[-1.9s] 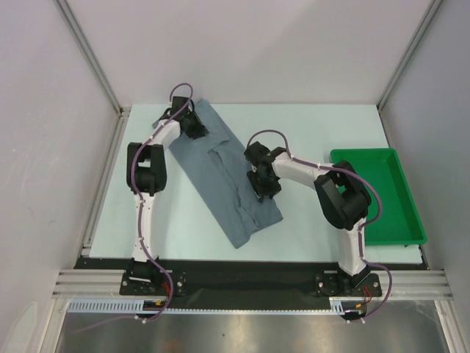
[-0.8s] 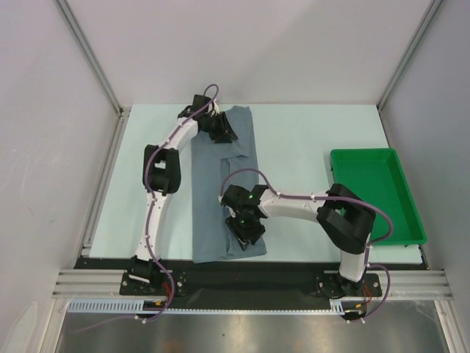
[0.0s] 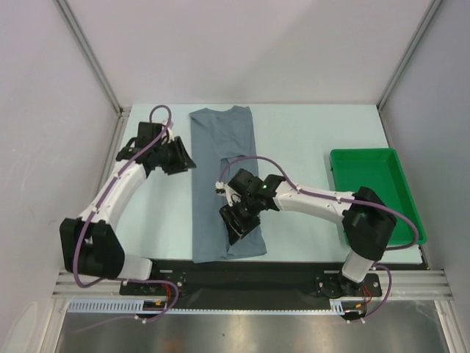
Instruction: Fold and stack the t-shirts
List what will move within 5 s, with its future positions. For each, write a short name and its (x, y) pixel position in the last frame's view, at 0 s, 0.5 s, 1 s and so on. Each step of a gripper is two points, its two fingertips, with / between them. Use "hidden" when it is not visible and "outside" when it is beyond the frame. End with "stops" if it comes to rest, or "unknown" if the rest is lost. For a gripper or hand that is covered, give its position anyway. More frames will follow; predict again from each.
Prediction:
robot's left gripper: (187, 168)/(194, 165) (182, 189)/(189, 186) (180, 191)/(188, 189) (181, 192)/(188, 189) (180, 192)/(187, 189) (180, 195)/(187, 192) (180, 199)/(187, 196) (180, 200)/(188, 197) (186, 218)/(193, 212) (178, 235)/(187, 227) (182, 254)/(190, 247)
robot's right gripper: (231, 243)/(240, 237) (229, 255)/(239, 251) (229, 253)/(239, 250) (228, 249)/(237, 246) (232, 250)/(232, 250) (231, 255)/(231, 255) (228, 255)/(228, 255) (225, 257)/(232, 253) (254, 229)/(268, 229) (264, 256)/(277, 258) (259, 251)/(269, 253)

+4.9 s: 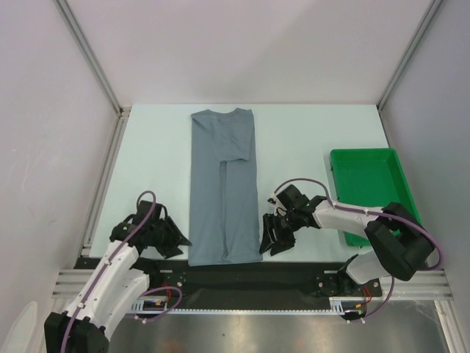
grey-blue t-shirt: (224, 189) (224, 189) (224, 189) (224, 189) (224, 189) (224, 189) (224, 189) (225, 189) (225, 182) (225, 164) (225, 160)
robot's left gripper: (182, 251)/(190, 244) (186, 265)/(192, 258) (191, 260)/(193, 258) (193, 259)/(193, 259) (193, 259)/(193, 259) (194, 259)/(194, 259) (194, 259)/(194, 259) (193, 252)/(193, 252) (188, 228)/(188, 228) (193, 173)/(193, 173) (197, 154)/(197, 154)
robot's right gripper: (260, 252)/(270, 254) (258, 252)/(268, 254) (258, 251)/(267, 253) (258, 257)/(268, 258) (255, 256)/(264, 258) (256, 255)/(265, 257) (258, 256)/(260, 257) (263, 260)/(263, 260) (259, 234)/(259, 234) (253, 171)/(253, 171) (251, 152)/(251, 152)

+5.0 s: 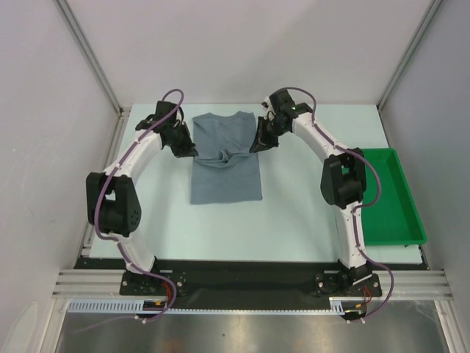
robot's left gripper: (197, 154)/(197, 154) (192, 161)/(192, 161) (191, 214)/(191, 214) (192, 198)/(192, 198) (195, 175)/(195, 175) (192, 172)/(192, 172) (196, 167)/(196, 167) (193, 165)/(200, 161) (193, 161)/(196, 159) (214, 166)/(216, 166) (198, 160)/(207, 155)
robot's right gripper: (251, 152)/(251, 152) (253, 167)/(253, 167) (262, 217)/(262, 217) (256, 189)/(256, 189) (257, 176)/(257, 176) (253, 165)/(253, 165) (252, 166)/(252, 166) (254, 158)/(258, 161) (253, 158)/(258, 159) (252, 164)/(253, 164) (261, 169)/(266, 171)

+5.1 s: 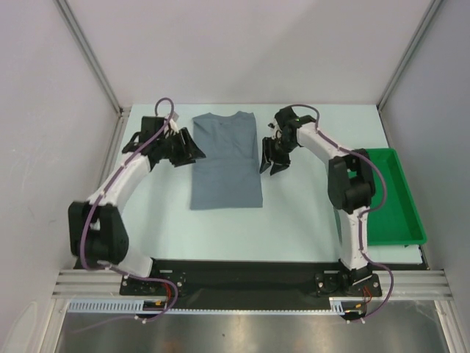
grey-blue t-shirt: (225, 162) (225, 162) (225, 162) (225, 162) (225, 162) (225, 162) (225, 163) (225, 165) (226, 173) (230, 190) (231, 190)
robot's left gripper: (196, 161)/(205, 157) (183, 207)/(195, 196) (183, 215)/(194, 205) (188, 211)/(196, 203) (193, 208)/(195, 205) (194, 207)/(194, 207) (194, 207)/(194, 207) (193, 207)/(193, 207) (192, 212)/(192, 212) (189, 233)/(189, 233) (185, 214)/(185, 214)
robot's right gripper: (261, 172)/(270, 174) (260, 196)/(275, 201) (262, 199)/(272, 203) (259, 199)/(268, 203) (259, 200)/(268, 205) (256, 201)/(265, 207) (255, 199)/(262, 204) (258, 203)/(258, 203) (257, 213)/(257, 213) (269, 234)/(269, 234) (265, 216)/(265, 216)

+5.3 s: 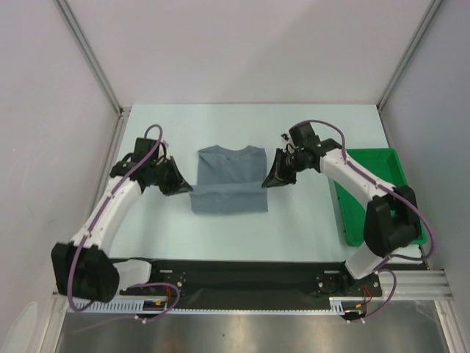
grey-blue t-shirt: (231, 181) (231, 176) (232, 174) (233, 169) (233, 164) (234, 159) (234, 159) (233, 161) (230, 178) (228, 188) (228, 188)
robot's left gripper: (191, 189)/(191, 189) (198, 157)/(198, 157) (204, 154)/(204, 154) (204, 149)/(204, 149) (203, 142)/(203, 142) (188, 135)/(196, 130) (215, 147)/(216, 147) (214, 177)/(214, 177) (212, 195)/(212, 194) (195, 183)/(206, 178) (181, 180)/(192, 173)
robot's right gripper: (264, 186)/(264, 186) (261, 159)/(261, 159) (260, 156)/(260, 156) (261, 149)/(261, 149) (261, 141)/(261, 141) (259, 120)/(269, 129) (254, 146)/(257, 148) (255, 171)/(261, 172) (258, 192)/(265, 194) (260, 178)/(275, 181) (249, 155)/(262, 157)

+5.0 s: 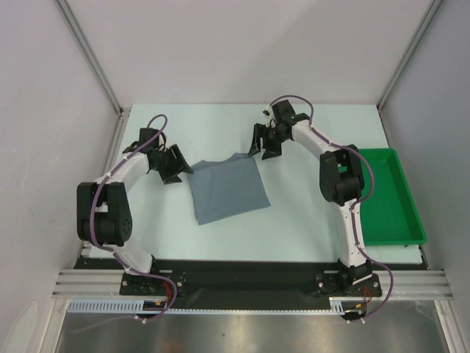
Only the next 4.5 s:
grey-blue t-shirt: (228, 188) (228, 188) (228, 188) (227, 187) (222, 181) (222, 175) (222, 171) stops
robot's left gripper: (182, 180)/(193, 172) (186, 179)/(195, 172) (190, 177)/(193, 175) (190, 173)/(190, 173) (188, 159)/(188, 159) (187, 152)/(187, 152) (189, 157)/(189, 157) (185, 156)/(185, 156) (181, 158)/(183, 157) (165, 149)/(175, 143)
robot's right gripper: (249, 156)/(262, 158) (249, 156)/(256, 158) (248, 159)/(251, 159) (246, 160)/(246, 160) (243, 146)/(243, 146) (243, 138)/(243, 138) (241, 144)/(241, 144) (239, 136)/(239, 136) (239, 132)/(243, 135) (257, 137)/(270, 141)

